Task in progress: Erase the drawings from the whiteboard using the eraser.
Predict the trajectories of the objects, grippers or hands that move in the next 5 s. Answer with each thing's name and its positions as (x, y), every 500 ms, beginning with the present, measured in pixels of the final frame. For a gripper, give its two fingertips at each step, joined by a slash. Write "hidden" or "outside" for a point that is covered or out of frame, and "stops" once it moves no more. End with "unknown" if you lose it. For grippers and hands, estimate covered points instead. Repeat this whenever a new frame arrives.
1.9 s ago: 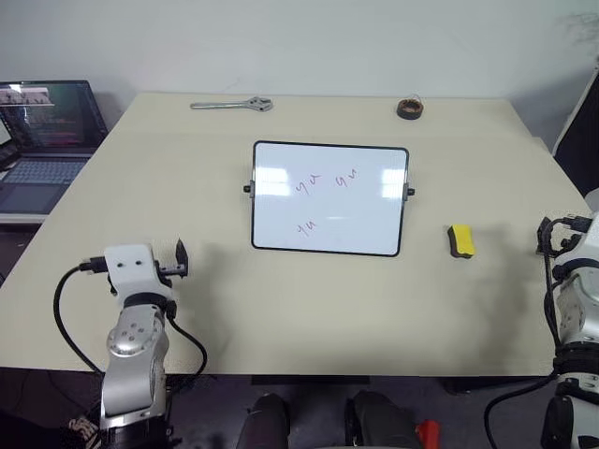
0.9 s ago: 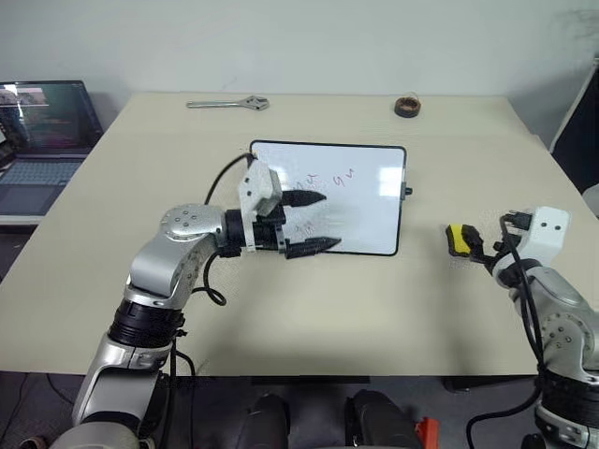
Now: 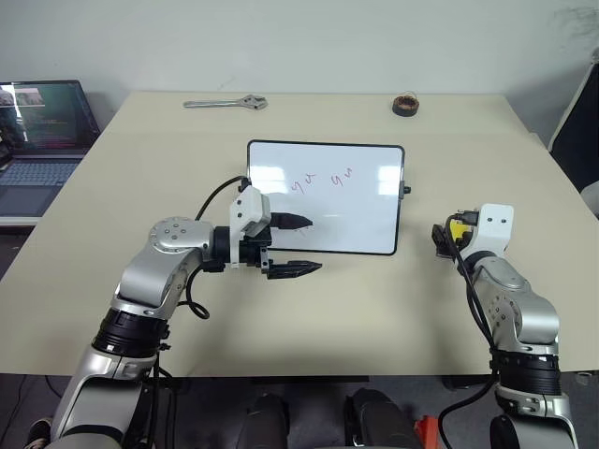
yellow and black eraser: (461, 241) (458, 237) (444, 213) (381, 174) (343, 190) (331, 194) (338, 194) (353, 180) (354, 193) (348, 215) (374, 233)
left gripper: (314, 223)/(323, 266) (309, 226)/(318, 268) (290, 211)/(308, 248) (281, 191)/(306, 225) (279, 196)/(306, 228) (278, 202)/(304, 233) (278, 206)/(303, 237) (279, 207)/(304, 239) (279, 210)/(305, 242) (244, 206)/(274, 231) (208, 209)/(244, 226)
right gripper: (435, 225)/(478, 220) (445, 229)/(467, 225) (429, 205)/(452, 201) (368, 172)/(389, 164) (332, 191)/(351, 180) (321, 196)/(340, 185) (327, 196)/(346, 184) (342, 182)/(362, 171) (342, 194)/(362, 184) (332, 213)/(354, 204) (356, 228)/(379, 222)

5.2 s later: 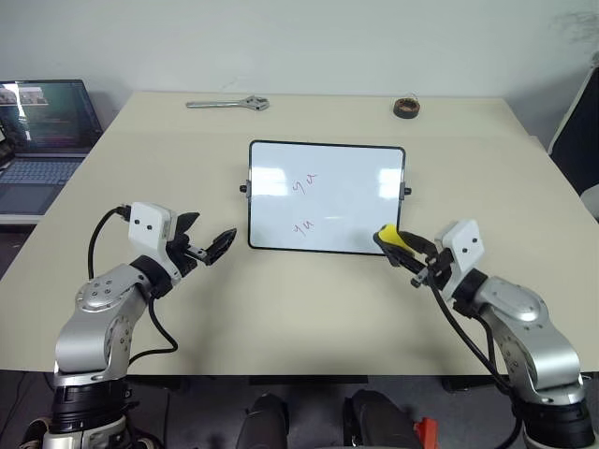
yellow and black eraser: (393, 242) (341, 183) (330, 175) (322, 173) (314, 171) (306, 186) (330, 175) (323, 213) (367, 248) (364, 240) (333, 227)
left gripper: (200, 213)/(237, 228) (218, 199)/(254, 220) (225, 204)/(260, 225) (230, 209)/(262, 231) (234, 215)/(265, 238) (239, 217)/(269, 240) (240, 218)/(270, 241) (234, 222)/(264, 244) (210, 223)/(244, 240) (209, 222)/(241, 241) (221, 232)/(251, 255)
right gripper: (374, 237)/(398, 232) (327, 183)/(347, 173) (318, 177)/(337, 165) (311, 177)/(328, 163) (304, 176)/(319, 162) (298, 192)/(312, 177) (320, 180)/(336, 166) (311, 216)/(328, 203) (349, 247)/(368, 237) (345, 238)/(366, 229) (319, 229)/(330, 216)

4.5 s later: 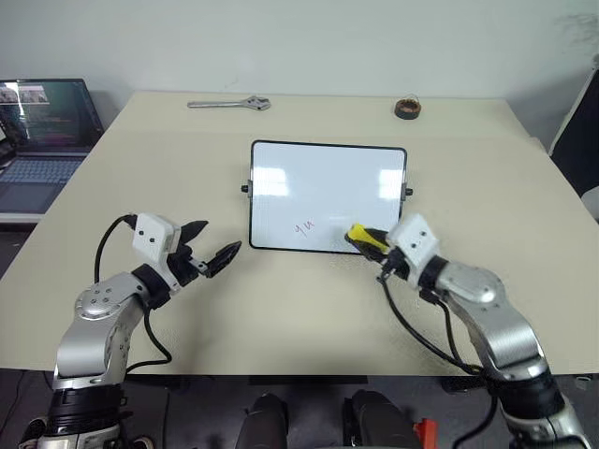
yellow and black eraser: (364, 240) (333, 227) (302, 214) (295, 211) (299, 186) (299, 188) (296, 189) (293, 186) (300, 179) (356, 189) (452, 236)
left gripper: (209, 222)/(241, 241) (221, 232)/(251, 255) (234, 242)/(261, 268) (238, 246)/(264, 272) (239, 246)/(266, 272) (248, 234)/(273, 264) (252, 226)/(275, 260) (247, 224)/(269, 259) (253, 222)/(276, 258) (284, 224)/(304, 262) (345, 217)/(358, 262)
right gripper: (345, 238)/(366, 229) (319, 229)/(330, 216) (292, 220)/(295, 202) (285, 218)/(290, 200) (289, 190)/(304, 176) (287, 192)/(306, 180) (285, 193)/(305, 183) (282, 191)/(302, 180) (289, 183)/(309, 172) (342, 190)/(365, 181) (437, 232)/(460, 224)

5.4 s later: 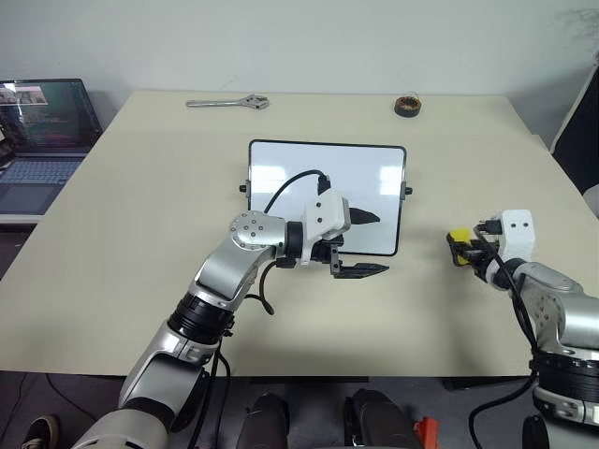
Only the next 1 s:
left gripper: (381, 219)/(389, 268) (332, 221)/(350, 262) (219, 223)/(260, 232)
right gripper: (448, 239)/(472, 231) (458, 212)/(507, 205) (470, 253)/(517, 251)

